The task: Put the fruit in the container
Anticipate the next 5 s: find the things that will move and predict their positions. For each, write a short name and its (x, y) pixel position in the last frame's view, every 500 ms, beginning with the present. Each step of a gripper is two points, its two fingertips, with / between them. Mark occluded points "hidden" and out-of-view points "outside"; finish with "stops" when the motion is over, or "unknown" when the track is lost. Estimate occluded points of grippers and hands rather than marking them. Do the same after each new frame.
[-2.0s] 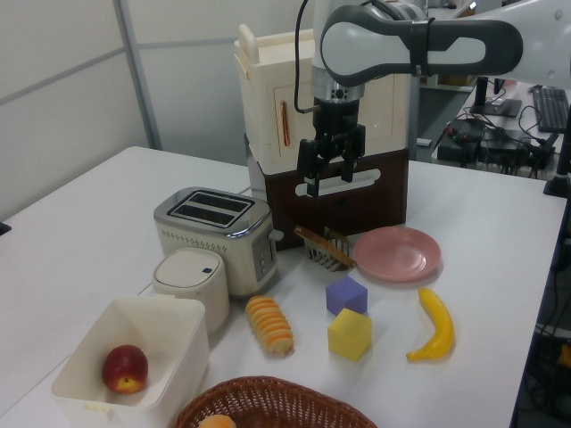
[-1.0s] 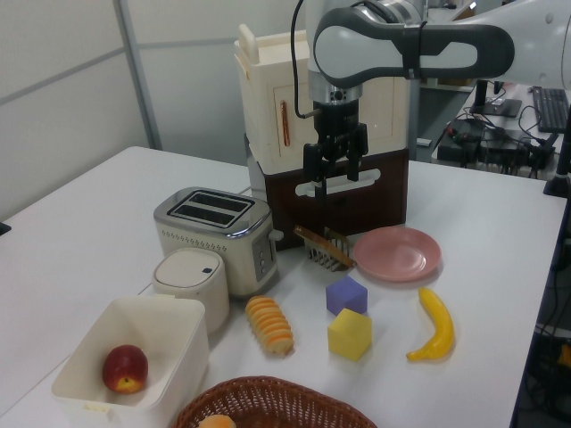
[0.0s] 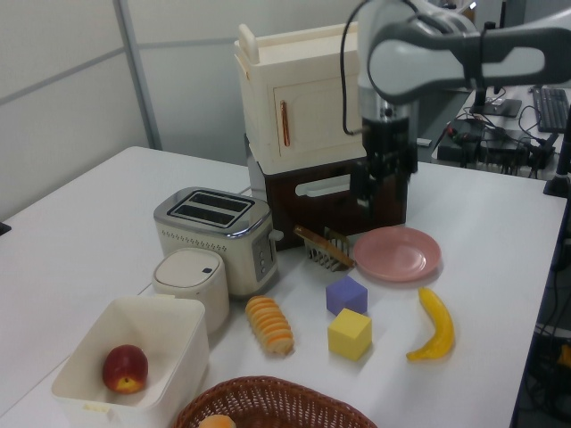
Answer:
gripper: (400, 199)/(368, 215) (422, 235)/(389, 252) (441, 241)/(400, 251) (469, 245)/(427, 255) (462, 258)/(423, 272) (456, 270)/(420, 286) (466, 290)/(430, 307) (465, 296)/(430, 314) (462, 302)/(428, 319) (461, 305)/(427, 323) (452, 316)/(437, 324)

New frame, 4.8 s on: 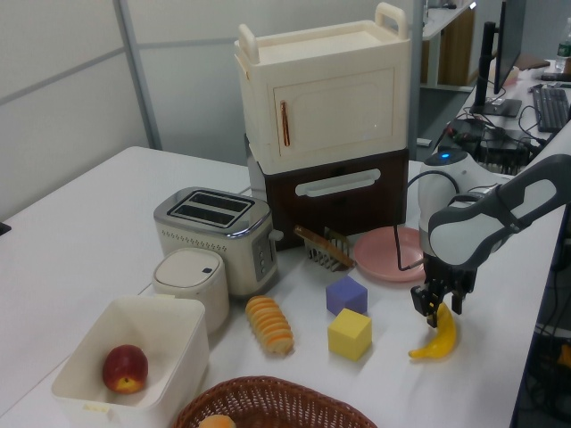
yellow banana: (441, 326) (450, 329) (418, 259) (367, 216) (285, 239) (209, 270) (178, 291) (161, 324) (161, 355) (164, 368) (163, 371)
gripper: (457, 312)/(433, 325) (451, 317)/(439, 323) (433, 263)/(420, 269) (369, 206)/(356, 211) (287, 230)/(273, 235) (210, 265)/(194, 269) (186, 274)/(170, 278) (166, 300)/(150, 306) (160, 327)/(140, 336) (169, 304)/(123, 323) (229, 247)/(187, 271)

